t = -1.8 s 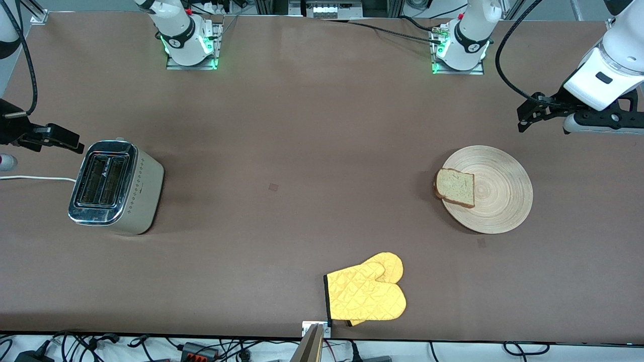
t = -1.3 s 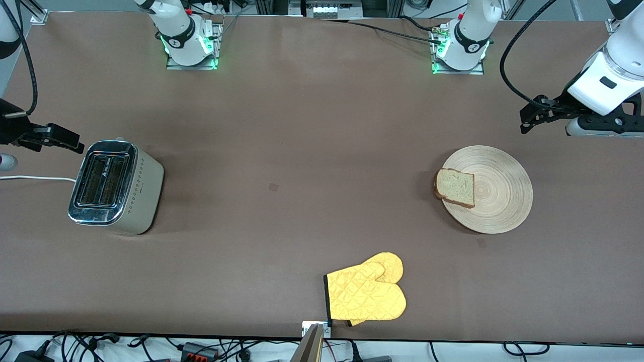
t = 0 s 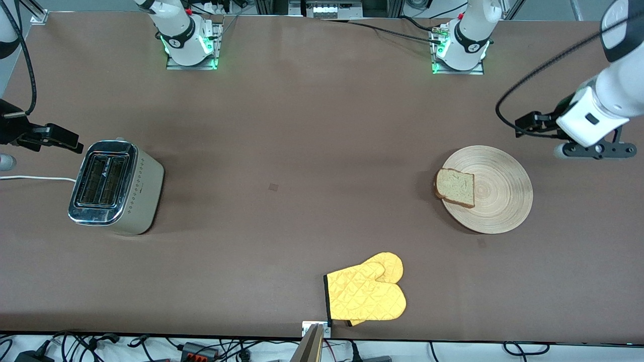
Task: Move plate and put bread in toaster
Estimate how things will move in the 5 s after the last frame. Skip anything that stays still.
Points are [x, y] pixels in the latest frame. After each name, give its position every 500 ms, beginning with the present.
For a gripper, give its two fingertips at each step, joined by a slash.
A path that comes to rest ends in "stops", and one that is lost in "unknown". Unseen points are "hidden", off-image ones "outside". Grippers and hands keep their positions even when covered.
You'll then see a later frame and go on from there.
round wooden plate: [487, 189] [487, 189] [487, 189] [487, 189] [487, 190] [487, 191] [484, 194] [461, 189] [409, 184] [350, 185] [315, 187]
slice of bread: [455, 187] [455, 187] [455, 187] [455, 187] [455, 188] [455, 190] [451, 195] [427, 188] [376, 181] [318, 183] [286, 187]
robot's left gripper: [519, 133]/[556, 134] [559, 161]/[591, 162] [563, 184]/[576, 188] [532, 194]/[536, 197] [521, 196]/[522, 198] [521, 196]/[521, 197] [520, 198]/[521, 199] [502, 199]/[503, 200] [456, 191]/[456, 191] [385, 196]/[386, 197] [345, 194]/[346, 194]

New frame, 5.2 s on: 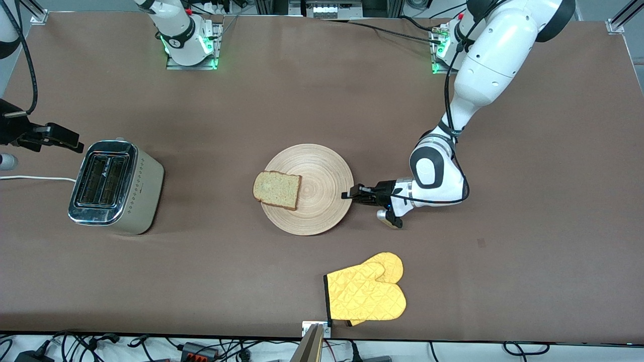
robot's left gripper: [342, 196]/[344, 197] [338, 193]/[342, 196] [354, 195]/[365, 208] [407, 193]/[415, 213] [464, 183]/[477, 207] [505, 163]/[533, 184] [533, 148]/[572, 156] [538, 134]/[580, 140] [528, 134]/[570, 141] [528, 129]/[570, 136] [531, 128]/[573, 136]
robot's right gripper: [42, 148]/[81, 149] [47, 147]/[85, 148] [77, 154]/[111, 153] [112, 160]/[140, 157] [166, 182]/[188, 181] [223, 176]/[244, 174] [240, 181]/[259, 175] [242, 186]/[260, 179] [246, 188]/[263, 181] [252, 188]/[264, 183] [255, 188]/[263, 185]

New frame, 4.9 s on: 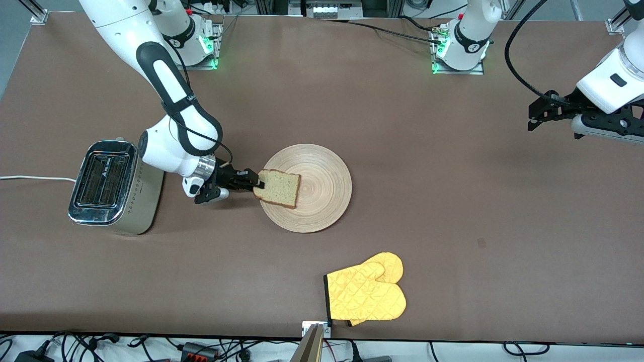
slice of bread: [277, 188] [278, 188] [270, 194] [229, 184] [188, 174] [123, 166] [78, 166] [80, 176] [88, 179] [96, 180] [102, 180]
robot's right gripper: [255, 188]/[263, 185] [257, 188]/[262, 186] [253, 196]/[255, 196] [226, 202]/[228, 201] [169, 176]/[171, 176] [85, 158]/[89, 158] [49, 170]/[54, 169] [60, 181]/[63, 180] [68, 182]/[71, 181] [77, 183]/[80, 183] [86, 190]/[90, 189]

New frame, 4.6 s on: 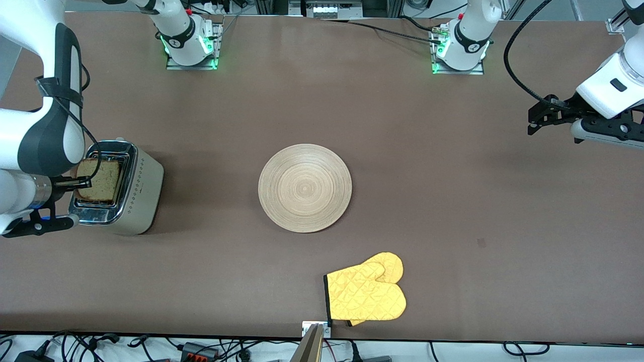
slice of bread: [98, 180] [103, 180] [108, 179] stops
robot's right gripper: [79, 184]/[82, 183] [88, 190]/[92, 190] [68, 191]/[96, 189] [43, 185]/[81, 181] [59, 191]/[99, 185] [47, 192]/[87, 187] [57, 185]/[100, 183] [50, 157]/[89, 165] [57, 155]/[94, 162] [63, 155]/[99, 163] [64, 158]/[100, 165]

